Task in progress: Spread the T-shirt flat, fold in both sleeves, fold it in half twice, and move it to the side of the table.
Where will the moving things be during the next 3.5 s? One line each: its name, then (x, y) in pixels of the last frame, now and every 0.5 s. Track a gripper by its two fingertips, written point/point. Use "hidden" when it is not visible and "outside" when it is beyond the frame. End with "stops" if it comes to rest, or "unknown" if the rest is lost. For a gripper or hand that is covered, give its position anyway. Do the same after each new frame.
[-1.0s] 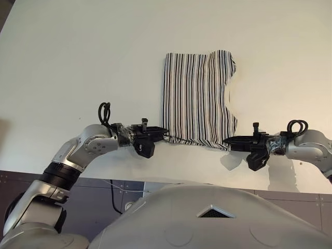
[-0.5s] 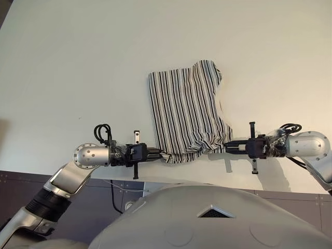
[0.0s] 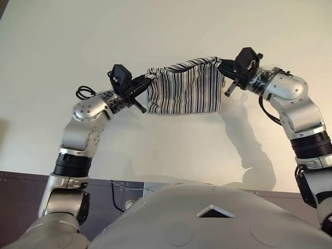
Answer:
striped T-shirt: (185, 88) (177, 80) (181, 77) (234, 65) (297, 66) stops
left gripper: (151, 76)/(153, 79) (137, 61)/(147, 64) (112, 54)/(126, 56) (88, 33)/(95, 28) outside outside outside outside
right gripper: (215, 61)/(214, 64) (201, 50)/(193, 60) (174, 37)/(165, 54) (242, 52)/(238, 54) outside outside outside outside

